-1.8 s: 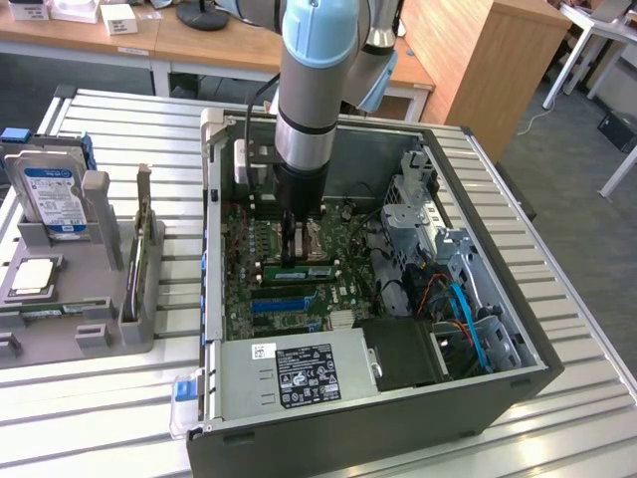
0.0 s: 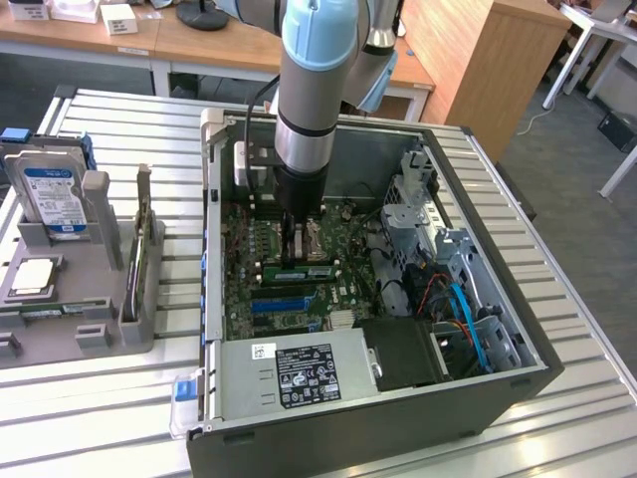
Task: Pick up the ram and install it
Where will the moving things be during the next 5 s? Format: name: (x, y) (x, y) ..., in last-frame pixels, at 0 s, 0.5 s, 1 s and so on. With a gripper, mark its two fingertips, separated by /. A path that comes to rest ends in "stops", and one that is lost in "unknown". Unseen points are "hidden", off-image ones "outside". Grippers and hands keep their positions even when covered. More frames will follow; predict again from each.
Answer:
black robot gripper: (288, 269)/(288, 265) (288, 269)/(288, 265) (288, 269)/(288, 266) (288, 270)/(288, 266) (288, 270)/(288, 266) (288, 270)/(288, 266) (288, 270)/(288, 266) (288, 269)/(288, 265) (288, 263)/(288, 259) (290, 255)/(290, 251) (291, 248)/(291, 244)

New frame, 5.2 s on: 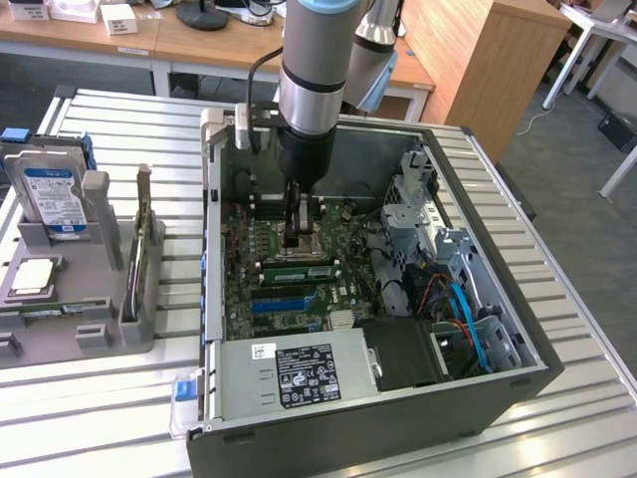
black robot gripper: (292, 247)/(292, 243) (292, 247)/(292, 243) (297, 247)/(297, 243) (305, 247)/(305, 243) (309, 247)/(309, 243) (314, 247)/(314, 243) stops

